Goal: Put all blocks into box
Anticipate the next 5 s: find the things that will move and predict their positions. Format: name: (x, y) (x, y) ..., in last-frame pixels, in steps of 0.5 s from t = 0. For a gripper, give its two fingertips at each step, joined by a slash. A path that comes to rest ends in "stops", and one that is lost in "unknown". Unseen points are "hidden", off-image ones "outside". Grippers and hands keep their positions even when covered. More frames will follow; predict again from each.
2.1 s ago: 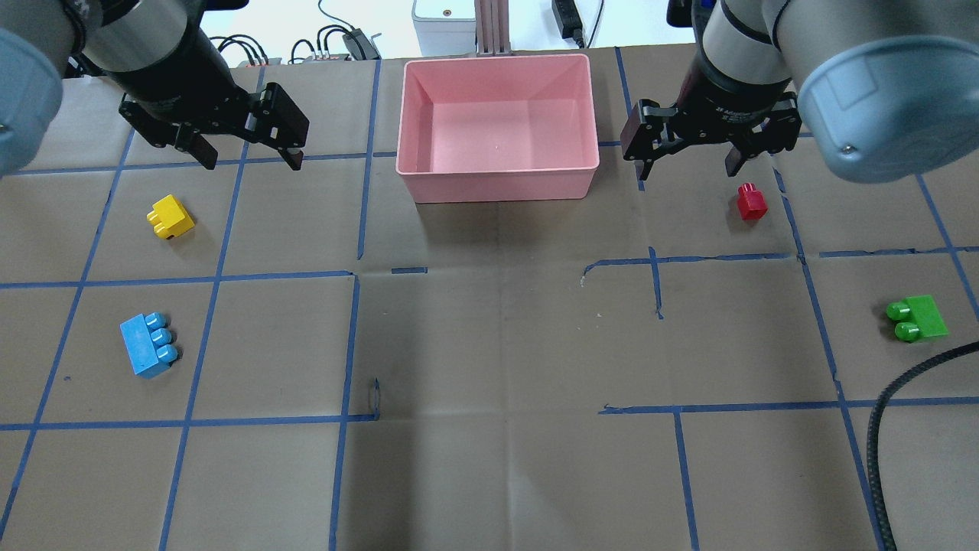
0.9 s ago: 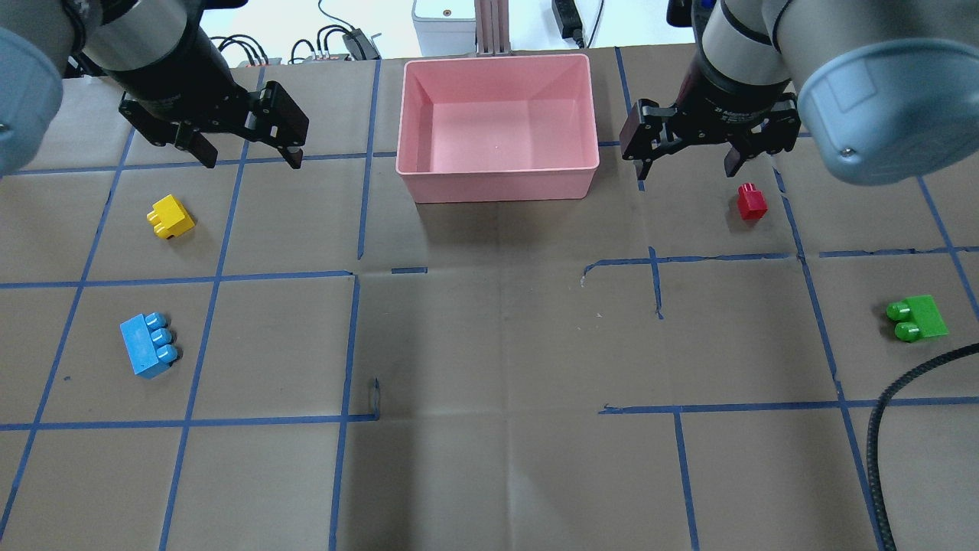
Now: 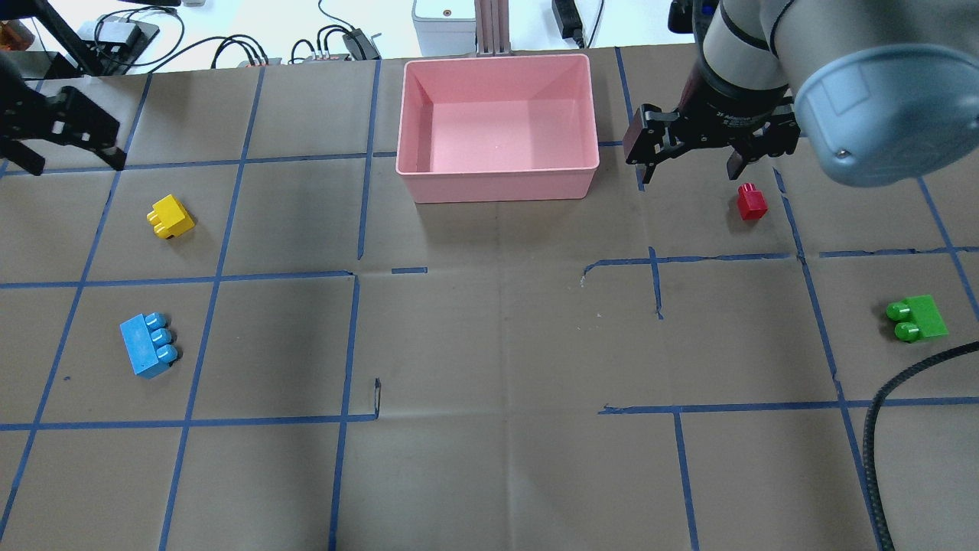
robot's left gripper: (35, 173)/(111, 166) outside/(24, 193) outside/(4, 201) outside/(4, 225) (2, 317)/(68, 271) (62, 332)/(117, 291) (98, 341)/(148, 303) (119, 353)/(167, 316) (128, 358)/(174, 323) (134, 355)/(171, 327) (127, 344)/(159, 320)
robot's right gripper: (648, 176)/(728, 173) (702, 167)/(781, 162) (796, 172)/(871, 161) (850, 200)/(922, 188) (905, 239)/(975, 242) (888, 270)/(950, 271) (876, 291)/(934, 294) (887, 294)/(946, 297) (889, 307)/(946, 309) (888, 317)/(945, 319) (894, 320)/(942, 321)

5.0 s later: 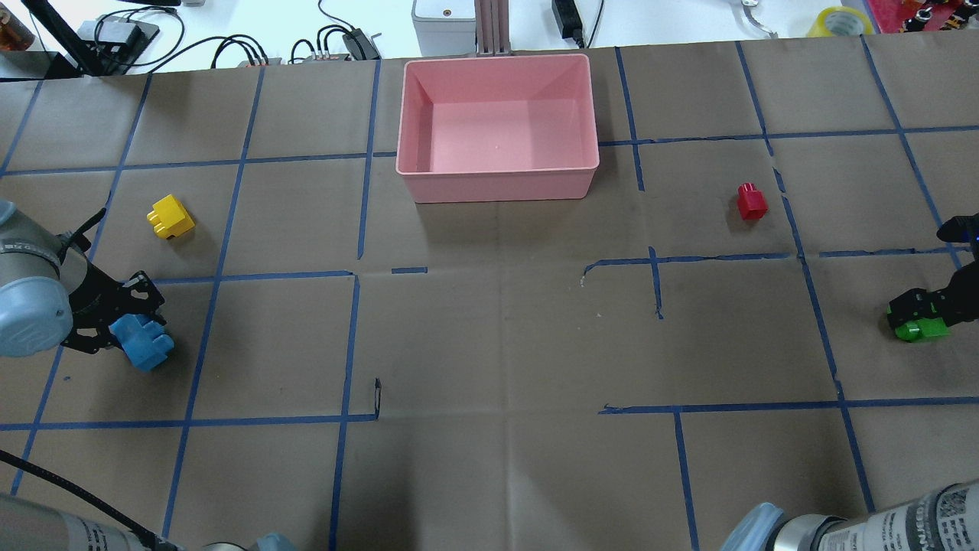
blue block: (142, 340) (106, 279) (70, 218) (121, 158) (231, 100) (306, 75) (346, 72) (389, 69) (449, 94) (475, 102) (499, 101)
green block: (918, 318) (910, 254) (901, 190) (783, 129) (591, 71) (503, 115) (479, 148) stops
robot's left gripper: (128, 345)/(160, 321) (88, 303)/(122, 277) (29, 229)/(71, 203) (112, 165)/(157, 147) (227, 98)/(271, 88) (297, 73)/(337, 65) (336, 80)/(374, 71) (399, 76)/(435, 67) (445, 101)/(478, 92) (438, 83)/(485, 71) (403, 59)/(459, 45)
robot's right gripper: (894, 320)/(942, 321) (915, 303)/(955, 304) (926, 219)/(970, 211) (747, 119)/(780, 98) (559, 77)/(587, 59) (481, 83)/(517, 72) (482, 83)/(526, 73) (618, 87)/(672, 75) (728, 110)/(789, 97) (735, 157)/(792, 149) (729, 193)/(782, 187)

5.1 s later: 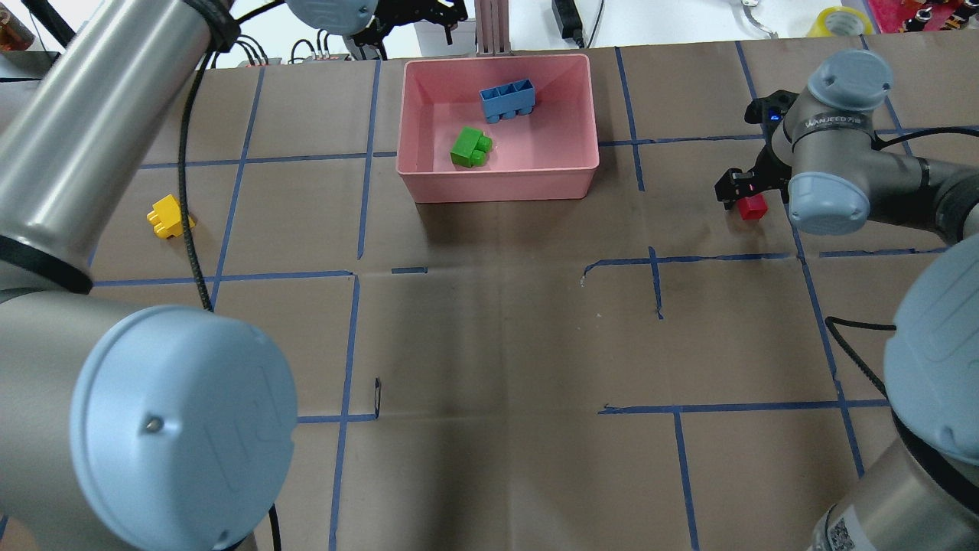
yellow block: (170, 217) (170, 217) (170, 217) (170, 217) (170, 217) (170, 217) (170, 217) (170, 217) (151, 195) (127, 167) (105, 138)
red block: (751, 202) (751, 202) (754, 196) (737, 171) (632, 132) (526, 93) (514, 111) (532, 132) stops
robot's left gripper: (379, 55)/(438, 39) (220, 66)/(284, 43) (67, 121)/(131, 90) (13, 153)/(75, 118) (68, 188)/(118, 152) (122, 214)/(165, 180) (148, 231)/(187, 198) (154, 239)/(191, 209) (158, 235)/(185, 214) (127, 200)/(157, 178) (86, 132)/(125, 115)
robot's right gripper: (729, 202)/(782, 197) (732, 214)/(781, 210) (742, 215)/(772, 212) (761, 185)/(782, 182) (659, 134)/(679, 131) (521, 107)/(539, 104) (485, 111)/(519, 105) (524, 115)/(575, 105) (620, 138)/(682, 124) (671, 215)/(749, 203) (701, 247)/(786, 240)

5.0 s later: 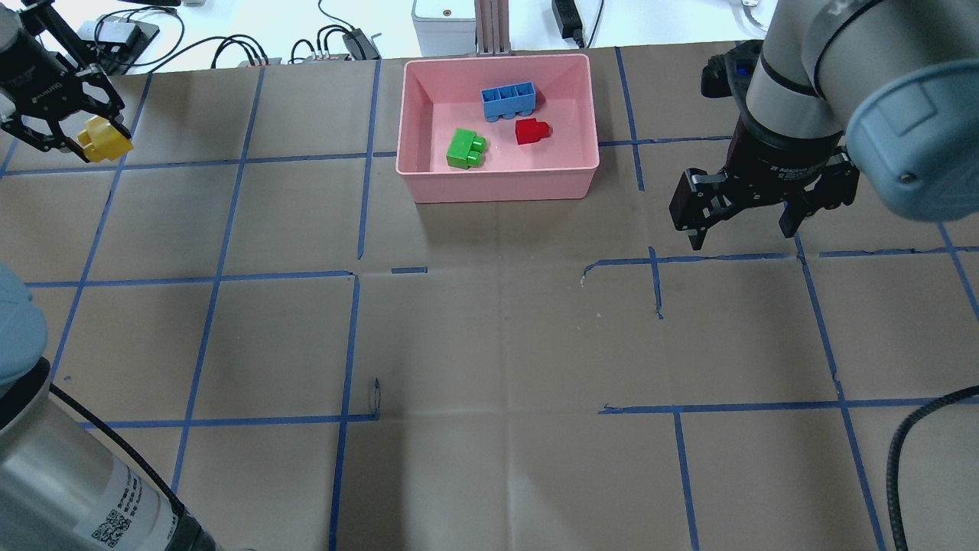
yellow block: (104, 141) (190, 79) (333, 68) (422, 81) (453, 104) (458, 110) stops
robot's left gripper: (85, 135)/(124, 118) (196, 84)/(239, 75) (337, 69)/(377, 58) (415, 97)/(450, 86) (440, 113)/(473, 104) (429, 88)/(472, 77) (363, 59)/(425, 52) (311, 77)/(380, 77) (277, 130)/(347, 133) (258, 159)/(330, 161) (234, 156)/(310, 156)
robot's right gripper: (701, 247)/(786, 239) (675, 250)/(758, 250) (657, 228)/(738, 230) (652, 209)/(732, 211) (655, 204)/(736, 206) (654, 199)/(735, 201) (655, 196)/(736, 198) (654, 191)/(736, 193) (655, 184)/(736, 186) stops

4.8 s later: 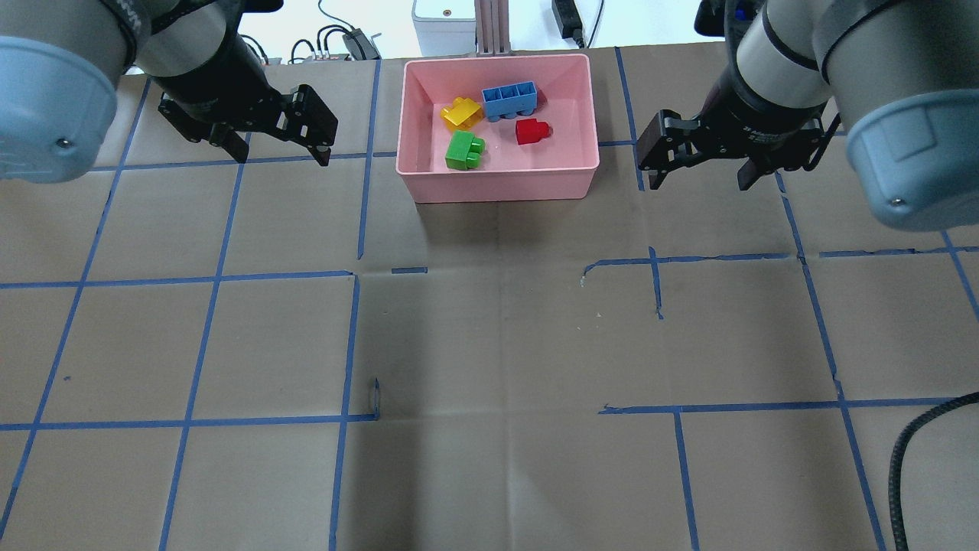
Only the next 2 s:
robot's left gripper: (247, 157)/(321, 158) (216, 156)/(293, 155) (218, 160)/(295, 159) stops

